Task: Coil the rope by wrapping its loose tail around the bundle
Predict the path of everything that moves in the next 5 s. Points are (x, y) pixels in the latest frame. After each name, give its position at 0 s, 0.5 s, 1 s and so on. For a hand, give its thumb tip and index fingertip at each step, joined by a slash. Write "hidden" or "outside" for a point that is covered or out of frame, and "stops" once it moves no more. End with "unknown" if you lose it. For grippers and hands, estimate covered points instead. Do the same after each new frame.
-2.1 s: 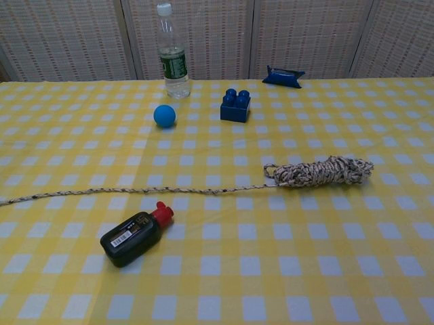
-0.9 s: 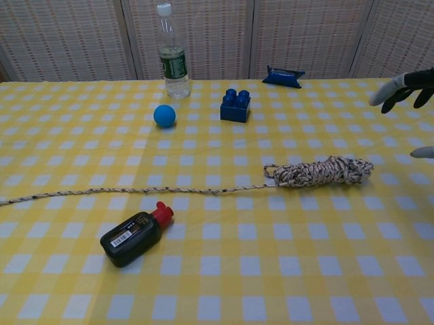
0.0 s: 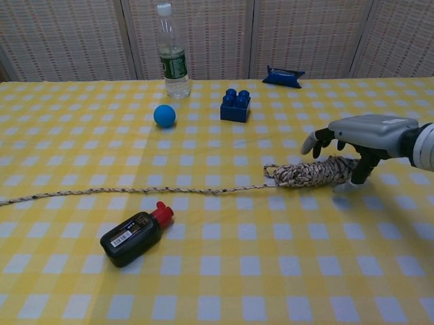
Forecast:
bundled speckled rope: (309, 174) (309, 174) (310, 169) (308, 143) (305, 126) (304, 122) (307, 125) (306, 128) (306, 130) (308, 129) (303, 117)
right robot hand: (334, 189)/(303, 152) (326, 189)/(306, 165) (321, 175)/(313, 160) (316, 153)/(311, 133) (312, 137)/(309, 116) (311, 132)/(309, 111) (313, 136)/(311, 114) (313, 139)/(310, 118) (313, 142)/(310, 121) (315, 140)/(313, 119) (310, 128)/(309, 107)
left robot hand: outside outside outside (0, 145)/(16, 114) (10, 160)/(23, 134) (31, 183)/(40, 163) (49, 197)/(56, 179) (54, 198)/(59, 185) (58, 196)/(61, 189) (58, 191)/(60, 187) (54, 163)/(54, 159)

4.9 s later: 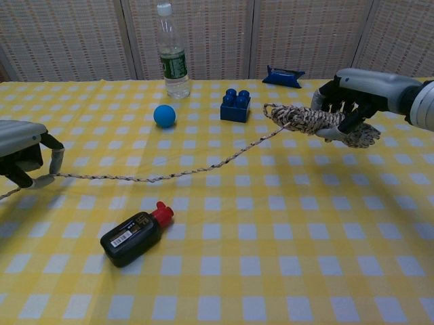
bundled speckled rope: (309, 121) (272, 98) (210, 80) (187, 77) (184, 72) (174, 70) (152, 68) (127, 62) (164, 24) (134, 73) (102, 88)
right robot hand: (316, 133)/(315, 112) (280, 112)/(279, 88) (220, 94)/(220, 68) (195, 91)/(196, 65) (192, 87)/(194, 61) (180, 84)/(183, 58) (158, 84)/(162, 56) (136, 81)/(139, 46) (154, 23)/(157, 9) outside outside
left robot hand: (54, 177)/(54, 173) (62, 101)/(63, 96) (94, 22)/(93, 15) outside outside outside outside outside outside (127, 31)/(125, 26) (108, 50)/(106, 45)

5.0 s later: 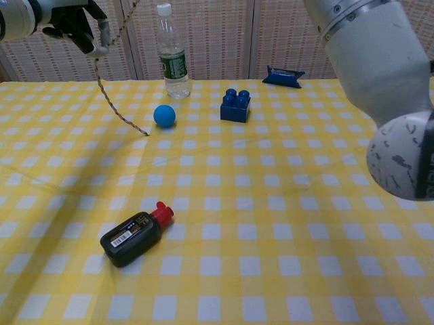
bundled speckled rope: (102, 88) (85, 88) (119, 22) (181, 12) (176, 17) (158, 32) (133, 45) (124, 40) (153, 22) (189, 10) (166, 23)
right robot hand: outside outside outside outside (168, 32)/(171, 0) (157, 48)/(161, 14) (136, 64)/(140, 27) (119, 60)/(124, 17) (125, 28)/(131, 0) (138, 0)/(143, 0) outside
left robot hand: (108, 50)/(106, 45) (90, 49)/(88, 44) (86, 15)/(84, 9) outside outside outside outside outside outside outside (101, 18)/(98, 12)

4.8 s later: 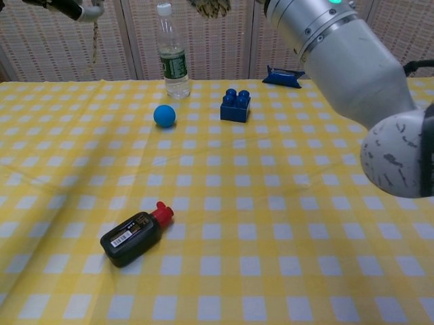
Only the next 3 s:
bundled speckled rope: (203, 5) (110, 49) (84, 68) (81, 73) (84, 64) (256, 85) (298, 3)
left robot hand: (103, 10)/(100, 5) (99, 30)/(95, 24) (93, 50)/(88, 45) (89, 62)/(85, 57) (87, 63)/(92, 49) (55, 68)/(67, 37) outside

